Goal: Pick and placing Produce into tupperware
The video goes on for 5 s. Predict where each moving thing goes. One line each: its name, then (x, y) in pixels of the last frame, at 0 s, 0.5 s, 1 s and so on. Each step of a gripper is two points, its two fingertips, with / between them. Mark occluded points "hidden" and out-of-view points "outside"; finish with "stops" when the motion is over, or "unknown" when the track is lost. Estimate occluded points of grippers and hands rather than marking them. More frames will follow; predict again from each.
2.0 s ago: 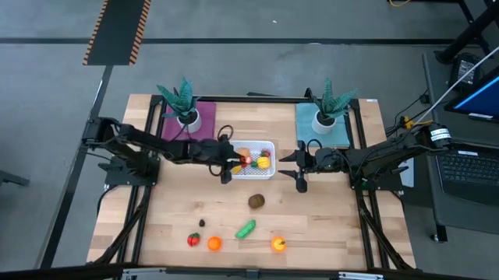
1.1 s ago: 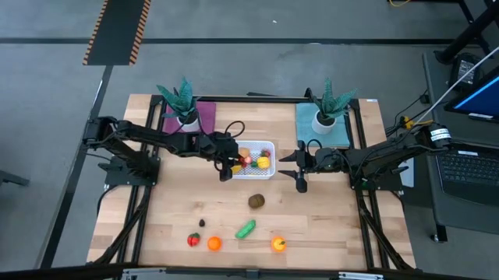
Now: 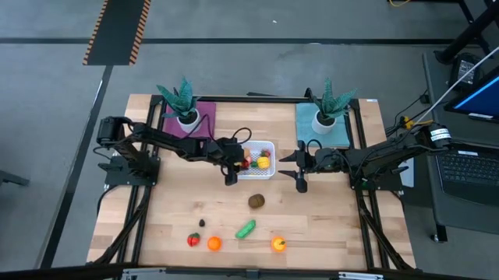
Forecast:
robot's left gripper: (248, 163)/(248, 169) (249, 161)/(249, 169) (245, 160)/(245, 168) (229, 160)/(230, 169) (215, 162)/(216, 169) (210, 162)/(211, 168) (210, 163)/(211, 167) (210, 164)/(211, 167) (210, 172)/(210, 173) stops
robot's right gripper: (279, 171)/(279, 161) (279, 171)/(279, 162) (279, 172)/(280, 162) (282, 185)/(279, 175) (280, 179)/(279, 167) (279, 188)/(276, 170) (283, 200)/(278, 182) (284, 219)/(277, 200) (281, 237)/(273, 218) (280, 247)/(274, 228) (281, 253)/(275, 234)

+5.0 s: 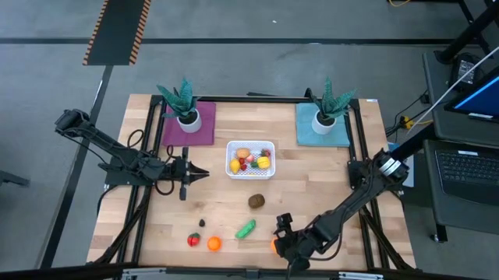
yellow-orange bell pepper: (278, 244) (278, 244) (278, 244) (278, 244) (278, 244) (278, 243) (278, 239) (278, 229) (276, 217) (280, 207) (278, 205)
robot's right gripper: (281, 253)/(275, 234) (280, 255)/(274, 236) (280, 255)/(275, 236) (279, 255)/(274, 237) (277, 253)/(273, 239) (276, 252)/(273, 238) (278, 249)/(275, 235) (280, 238)/(278, 224) (271, 228)/(271, 214) (275, 215)/(276, 201) (271, 213)/(271, 199)

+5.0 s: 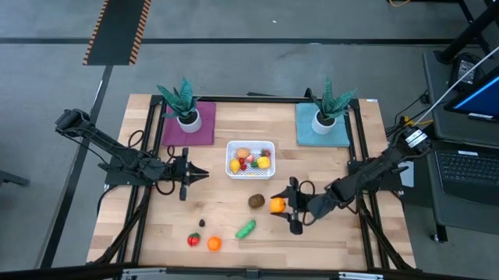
yellow-orange bell pepper: (278, 205) (278, 199) (273, 182) (271, 163) (269, 157) (266, 157) (263, 158) (259, 160) (256, 162) (253, 164) (249, 168)
robot's left gripper: (209, 174)/(209, 176) (209, 175)/(209, 175) (214, 173)/(214, 175) (224, 165)/(224, 166) (225, 161)/(225, 162) (225, 161)/(225, 162) (225, 161)/(225, 164) stops
robot's right gripper: (271, 213)/(271, 199) (271, 207)/(271, 193) (265, 188)/(267, 175) (263, 167)/(268, 155) (261, 161)/(265, 150) (257, 158)/(260, 146) (257, 166)/(258, 154) (258, 163)/(258, 150) (252, 166)/(252, 154) (249, 172)/(249, 161) (248, 174)/(247, 161)

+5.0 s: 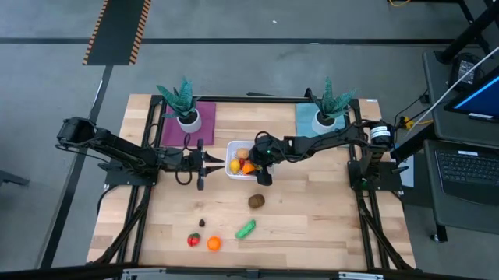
robot's left gripper: (224, 162)/(225, 166) (224, 162)/(225, 166) (224, 168)/(224, 171) (224, 172)/(224, 173) (224, 169)/(224, 176) (223, 172)/(221, 186) (218, 183)/(216, 197) (208, 193)/(207, 207) (202, 209)/(203, 223) (200, 218)/(203, 233) (201, 220)/(204, 234)
robot's right gripper: (248, 174)/(247, 161) (249, 170)/(247, 156) (261, 170)/(259, 155) (272, 179)/(270, 164) (277, 185)/(274, 170) stops

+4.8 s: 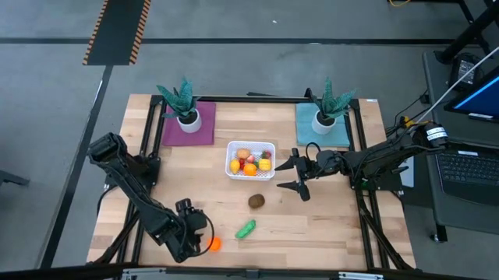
robot's left gripper: (200, 219)/(203, 233) (202, 221)/(205, 235) (202, 218)/(210, 229) (198, 221)/(207, 231) (199, 219)/(208, 229) (199, 218)/(208, 227) (198, 218)/(208, 227) (199, 220)/(207, 226) (200, 220)/(203, 223) (201, 220)/(204, 223) (204, 216)/(206, 220)

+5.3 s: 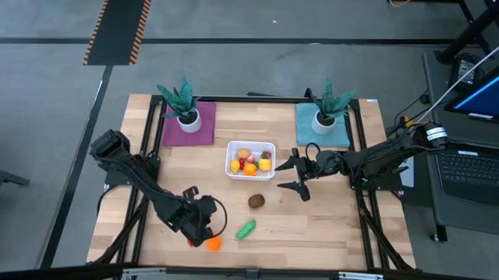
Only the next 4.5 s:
blackberry: hidden hidden (235, 196) (235, 183) (235, 169) (236, 161) (238, 160) (240, 159) hidden hidden
robot's left gripper: (209, 210)/(211, 214) (230, 204)/(230, 209) (238, 194)/(239, 198) (236, 182)/(236, 187) (237, 164)/(238, 168) (239, 156)/(240, 160) (248, 152)/(249, 156) (244, 157)/(244, 161) (243, 159)/(244, 163) (243, 163)/(244, 167)
robot's right gripper: (277, 185)/(275, 171) (278, 188)/(275, 173) (284, 185)/(280, 170) (285, 185)/(282, 170) (282, 174)/(283, 160) stops

